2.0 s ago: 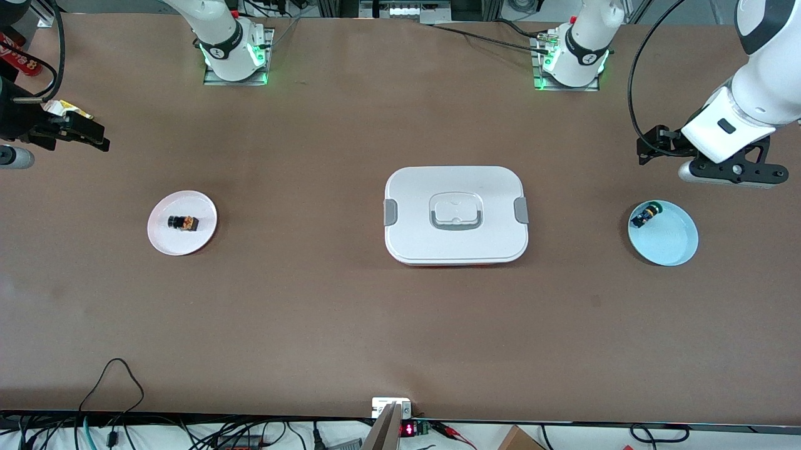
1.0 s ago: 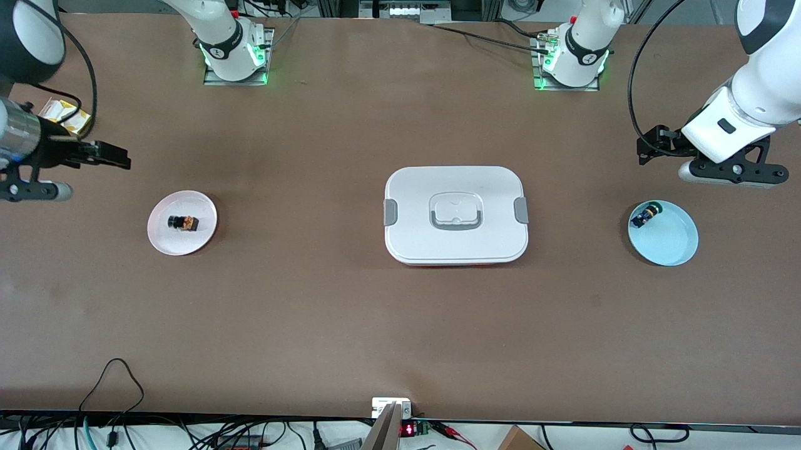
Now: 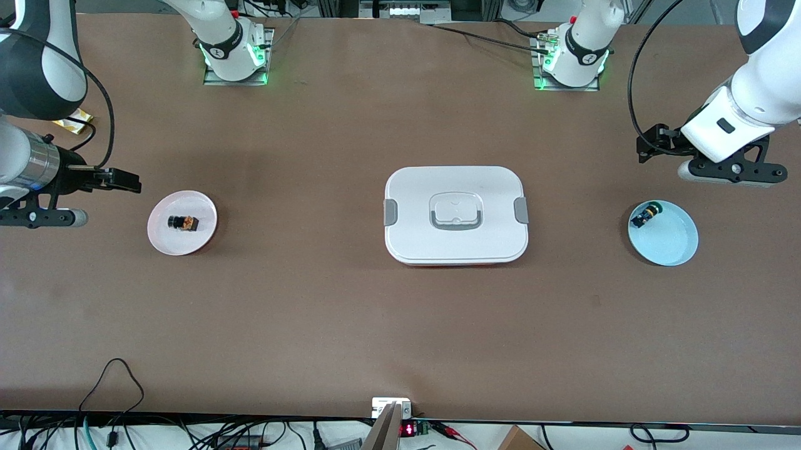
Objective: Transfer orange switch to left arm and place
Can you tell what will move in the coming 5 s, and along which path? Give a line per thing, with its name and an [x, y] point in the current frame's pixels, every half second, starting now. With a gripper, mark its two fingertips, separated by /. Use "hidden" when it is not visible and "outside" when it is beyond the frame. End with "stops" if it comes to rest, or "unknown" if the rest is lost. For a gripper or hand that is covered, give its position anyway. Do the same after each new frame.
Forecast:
robot's right gripper: [94, 187]/[138, 188] [114, 214]/[155, 215] [128, 228]/[165, 231] [145, 227]/[180, 230] [157, 227]/[190, 229] [160, 226]/[193, 229] [162, 225]/[195, 228] [166, 224]/[197, 226] [168, 220]/[199, 223] [170, 223]/[193, 224] [161, 226]/[187, 226]

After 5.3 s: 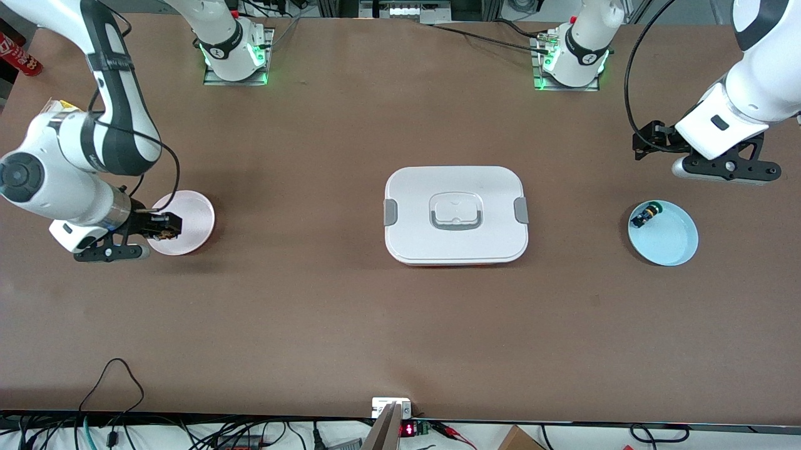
orange and black switch: [166, 226] [164, 223] [192, 220] [231, 212] [275, 195] [311, 187] [347, 183] [384, 180] [418, 176] stops
robot's left gripper: [638, 155]/[687, 161] [638, 153]/[688, 159] [639, 150]/[689, 155] [637, 149]/[687, 155] [615, 131]/[658, 140] [574, 120]/[601, 131] [519, 104]/[532, 122] [480, 136]/[491, 150] [455, 151]/[463, 160] [426, 152]/[435, 162] [419, 160]/[426, 171]
robot's right gripper: [149, 232]/[177, 230] [147, 232]/[178, 225] [165, 234]/[195, 219] [228, 234]/[248, 203] [276, 215]/[284, 178] [320, 207]/[321, 169] [396, 191]/[392, 153] [421, 197]/[422, 158] [428, 195]/[429, 155] stops

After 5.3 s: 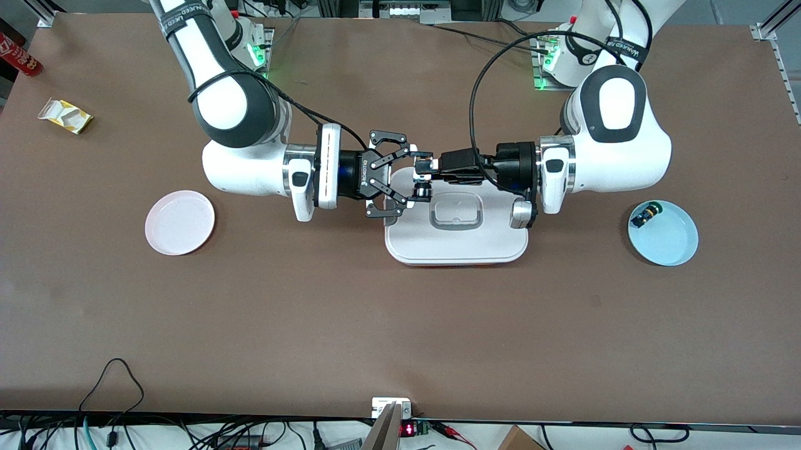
orange and black switch: [423, 176] [423, 176] [443, 181] [468, 186] [494, 192] [551, 205] hidden [678, 250] [673, 248] stops
robot's left gripper: [418, 167]/[422, 173] [418, 167]/[422, 173] [418, 167]/[422, 173] [427, 170]/[434, 179] [474, 177]/[485, 188] [552, 192]/[562, 206] [634, 212]/[642, 228] [680, 238]/[684, 253] [675, 243]/[678, 257] [668, 237]/[671, 251] [672, 230]/[676, 259]
robot's right gripper: [432, 196]/[434, 157] [432, 196]/[434, 157] [427, 201]/[430, 149] [421, 206]/[425, 153] [371, 230]/[377, 178] [308, 234]/[313, 186] [298, 219]/[305, 192] [285, 206]/[302, 200] [257, 181]/[284, 183] [160, 177]/[202, 179] [88, 183]/[136, 191]

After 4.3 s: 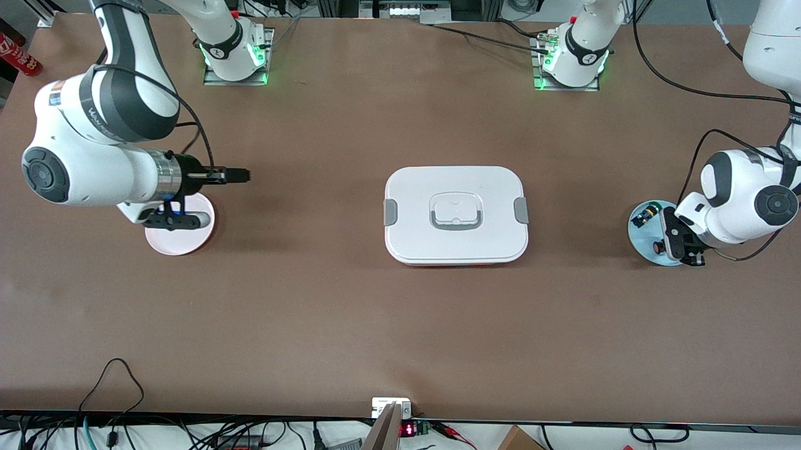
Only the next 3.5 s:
robot's left gripper: [669, 239]/[672, 253] [668, 234]/[671, 254] [679, 221]/[683, 255] [665, 194]/[678, 232] [647, 178]/[682, 206] [646, 194]/[695, 193] [647, 177]/[695, 179] [647, 174]/[695, 177]
robot's right gripper: [214, 175]/[249, 175] [103, 181]/[151, 186] [63, 183]/[107, 194] [57, 175]/[103, 181] [69, 180]/[113, 185] [69, 166]/[115, 170] [60, 163]/[107, 167] [56, 164]/[105, 167]

